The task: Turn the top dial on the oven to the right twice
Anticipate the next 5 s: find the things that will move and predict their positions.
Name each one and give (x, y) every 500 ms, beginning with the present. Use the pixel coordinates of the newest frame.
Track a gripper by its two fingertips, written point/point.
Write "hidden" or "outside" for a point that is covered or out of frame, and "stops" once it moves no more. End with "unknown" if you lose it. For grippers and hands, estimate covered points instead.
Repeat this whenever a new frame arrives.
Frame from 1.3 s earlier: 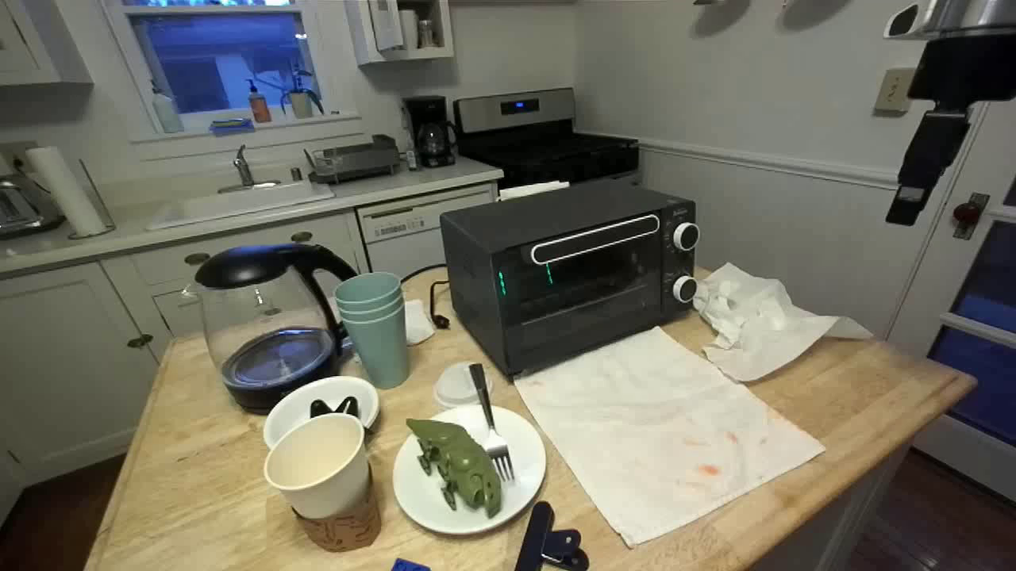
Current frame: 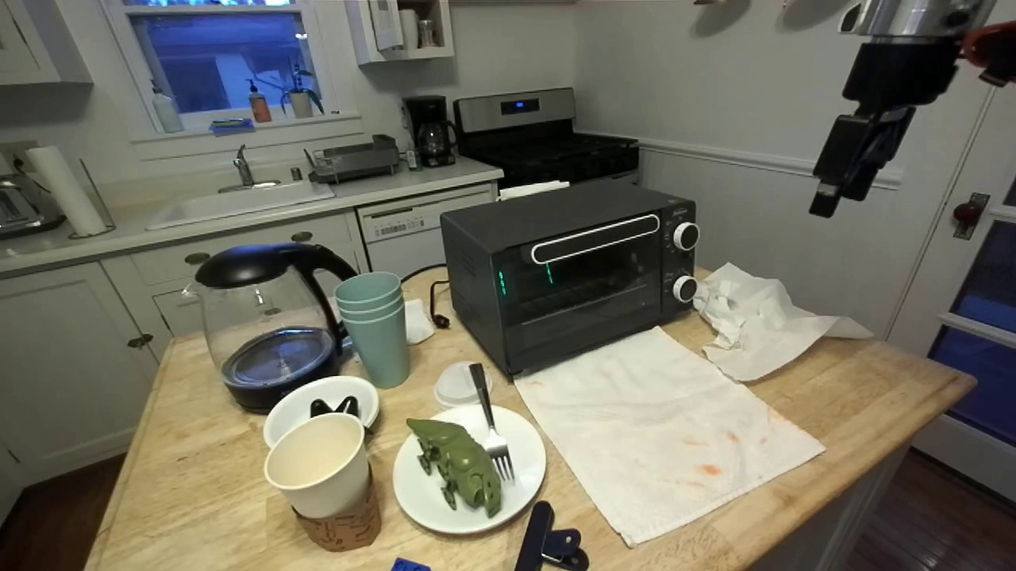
gripper: (851, 198)/(820, 214) (795, 197)/(764, 218) (754, 203)/(721, 226) (735, 211)/(699, 235) (719, 211)/(684, 238) (709, 215)/(676, 243) (705, 220)/(671, 248) (695, 219)/(662, 246) (694, 223)/(661, 250) (699, 224)/(666, 251) (706, 237)/(673, 264)

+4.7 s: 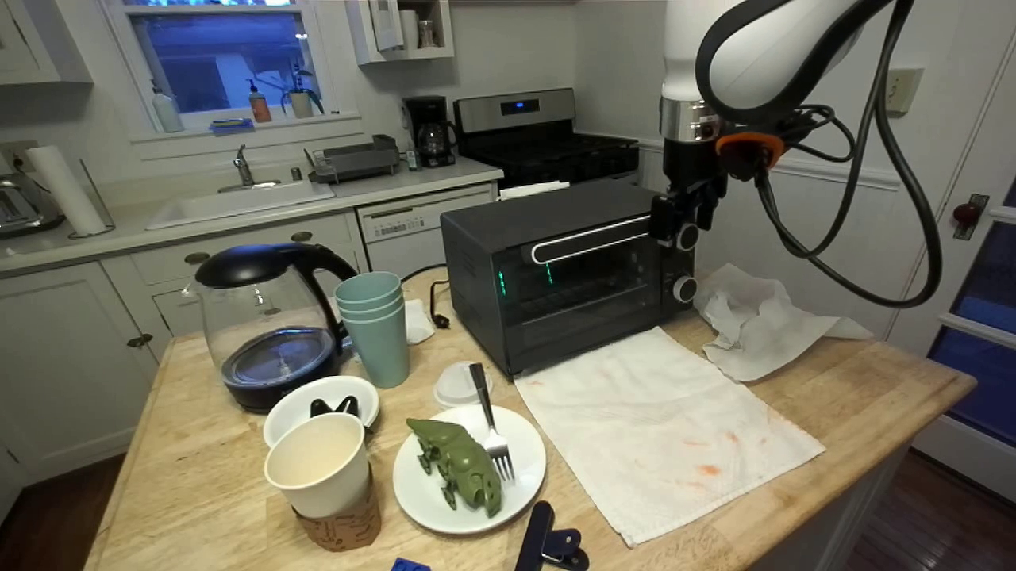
gripper: (703, 227)/(670, 254) (705, 241)/(671, 267) (706, 241)/(671, 265) (712, 223)/(674, 248) (706, 216)/(669, 241) (705, 216)/(668, 241) (703, 220)/(667, 242) (701, 225)/(666, 243) (701, 227)/(666, 243) (703, 233)/(668, 248) (703, 249)/(669, 265)

